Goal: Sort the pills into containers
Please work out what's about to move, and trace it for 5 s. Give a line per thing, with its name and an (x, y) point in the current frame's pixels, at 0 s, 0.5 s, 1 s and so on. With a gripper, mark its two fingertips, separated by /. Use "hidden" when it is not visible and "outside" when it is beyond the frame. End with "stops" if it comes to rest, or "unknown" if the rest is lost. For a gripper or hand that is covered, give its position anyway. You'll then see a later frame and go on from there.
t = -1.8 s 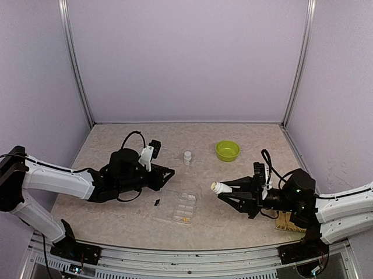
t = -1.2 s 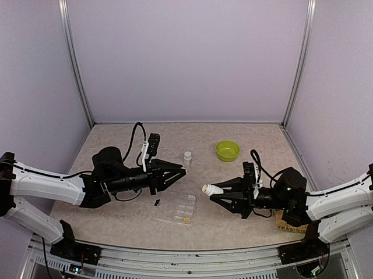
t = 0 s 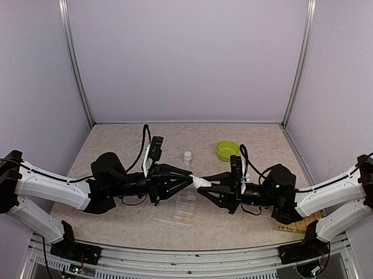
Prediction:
white pill bottle: (202, 183) (202, 182) (202, 182) (203, 181) (203, 180) (204, 178) (203, 175) (203, 173) (198, 174) (194, 176) (192, 178)
white bottle cap: (192, 178) (193, 177) (195, 176) (195, 177) (196, 174) (196, 173) (196, 171) (195, 169) (191, 169) (187, 171) (185, 174)
robot's left gripper: (192, 175)/(192, 179) (192, 173)/(192, 178) (193, 172)/(194, 176) (194, 173)/(195, 178) (195, 171)/(196, 175) (194, 169)/(196, 177) (186, 165)/(190, 180) (190, 167)/(192, 181) stops
robot's right gripper: (198, 189)/(199, 182) (197, 189)/(198, 181) (197, 189)/(199, 182) (198, 188)/(200, 180) (199, 186)/(200, 178) (199, 183)/(201, 176) (201, 180)/(202, 173) (199, 179)/(201, 172) (195, 178)/(197, 171) (190, 181)/(193, 175) (188, 184)/(191, 177)

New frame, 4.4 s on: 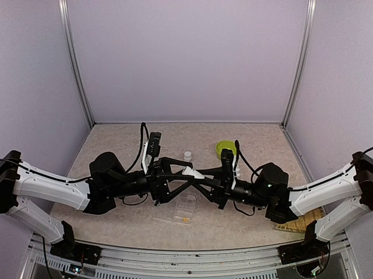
white pill bottle: (195, 175) (193, 177) (192, 177) (192, 176) (201, 174) (212, 171) (216, 171) (215, 174) (213, 178) (209, 185) (208, 185)
white bottle cap: (187, 171) (185, 173) (185, 173) (183, 174) (145, 207) (110, 216) (99, 208) (102, 210) (103, 211) (99, 212) (99, 212)
robot's left gripper: (192, 165)/(194, 179) (192, 165)/(194, 178) (192, 165)/(194, 178) (192, 165)/(194, 179) (189, 161)/(191, 175) (148, 157)/(162, 158) (110, 178)/(131, 170) (101, 184)/(121, 173) (138, 171)/(152, 169) (189, 169)/(198, 177) (200, 173)/(204, 182)
robot's right gripper: (191, 180)/(194, 174) (188, 184)/(191, 177) (188, 183)/(191, 177) (188, 182)/(191, 176) (191, 181)/(194, 175) (211, 176)/(214, 170) (212, 176)/(215, 169) (212, 178)/(215, 171) (210, 184)/(212, 177) (206, 191)/(208, 184) (205, 191)/(207, 183)

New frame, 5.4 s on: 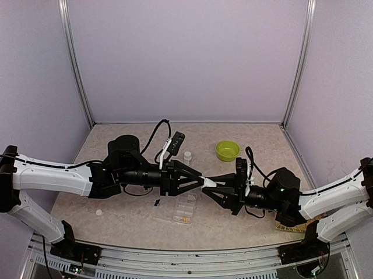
white pill bottle: (207, 183) (207, 181) (205, 179) (192, 171) hidden hidden hidden (175, 173) stops
robot's left gripper: (201, 176)/(203, 182) (201, 178)/(203, 181) (201, 175)/(202, 178) (187, 162)/(191, 165) (171, 169)/(175, 171) (170, 173)/(175, 176) (159, 165)/(179, 173) (117, 193)/(142, 197) (101, 205)/(123, 204) (101, 209)/(116, 206) (99, 211)/(115, 208)
robot's right gripper: (203, 189)/(205, 181) (203, 186)/(205, 179) (200, 196)/(207, 173) (209, 184)/(223, 163) (216, 185)/(231, 166) (217, 186)/(232, 167) (217, 187)/(231, 168) (214, 190)/(226, 168) (213, 193)/(224, 170) stops

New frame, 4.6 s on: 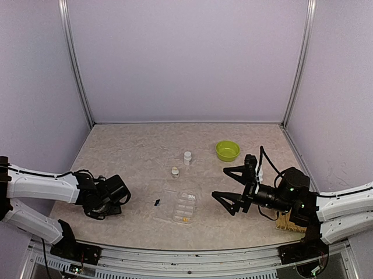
white bottle cap: hidden hidden hidden hidden hidden (172, 194) (178, 201) (184, 215) (184, 216) (185, 219) (185, 222)
robot's left gripper: (101, 209)/(116, 207) (99, 212)/(113, 209) (102, 209)/(109, 208) (109, 207)/(110, 207) (144, 190)/(144, 190) (167, 192)/(167, 192) (177, 200)/(177, 200) (182, 215)/(182, 215) (182, 216)/(182, 216) (183, 218)/(183, 218) (184, 222)/(184, 222)
robot's right gripper: (213, 193)/(224, 170) (213, 194)/(224, 171) (213, 194)/(224, 171) (213, 194)/(224, 171) (215, 190)/(226, 164) (214, 203)/(218, 168) (212, 214)/(209, 181) (194, 219)/(187, 192) (186, 225)/(180, 212) (189, 224)/(184, 214) (189, 226)/(185, 217)

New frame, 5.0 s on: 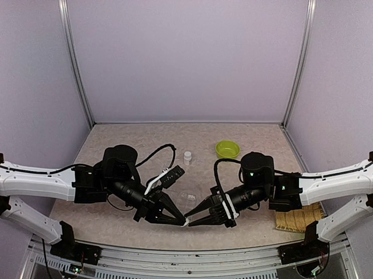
white bottle cap: (185, 222) (185, 223) (184, 221) (186, 203) (190, 185) (193, 182) (195, 185) stops
robot's left gripper: (184, 222)/(184, 222) (184, 223)/(184, 223) (184, 217)/(176, 230) (160, 173)/(168, 186) (136, 166)/(152, 173) (134, 168)/(152, 174) (133, 170)/(151, 176) (132, 173)/(151, 178) (134, 174)/(153, 180) (163, 171)/(184, 180) (185, 177)/(200, 185)
robot's right gripper: (189, 226)/(185, 217) (186, 225)/(185, 221) (187, 224)/(185, 220) (188, 213)/(187, 210) (192, 186)/(193, 184) (195, 179)/(197, 179) (195, 185)/(196, 184) (196, 188)/(199, 187) (196, 186)/(203, 184) (205, 177)/(221, 172) (217, 176)/(233, 170)

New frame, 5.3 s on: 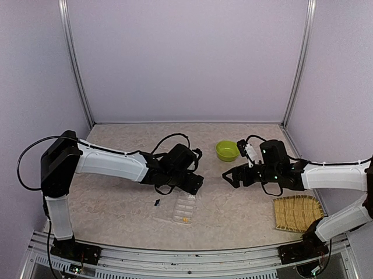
white pill bottle: hidden (175, 173) hidden hidden (200, 169) (214, 168) (229, 169) (230, 174) (231, 174) (232, 172) (233, 170)
robot's left gripper: (183, 175)/(201, 184) (164, 160)/(181, 165) (168, 166)/(179, 170) (172, 168)/(177, 170) (181, 168)/(185, 169) (213, 159)/(216, 161) (225, 161)/(228, 163) (228, 167)/(231, 170) (228, 168)/(231, 171) (227, 167)/(230, 169) (212, 159)/(225, 168)
robot's right gripper: (224, 175)/(239, 169) (224, 176)/(240, 170) (224, 177)/(240, 170) (224, 177)/(240, 170) (223, 180)/(235, 169) (229, 181)/(230, 162) (231, 180)/(230, 165) (230, 176)/(230, 165) (228, 178)/(227, 167) (227, 176)/(227, 171) (232, 171)/(233, 166)

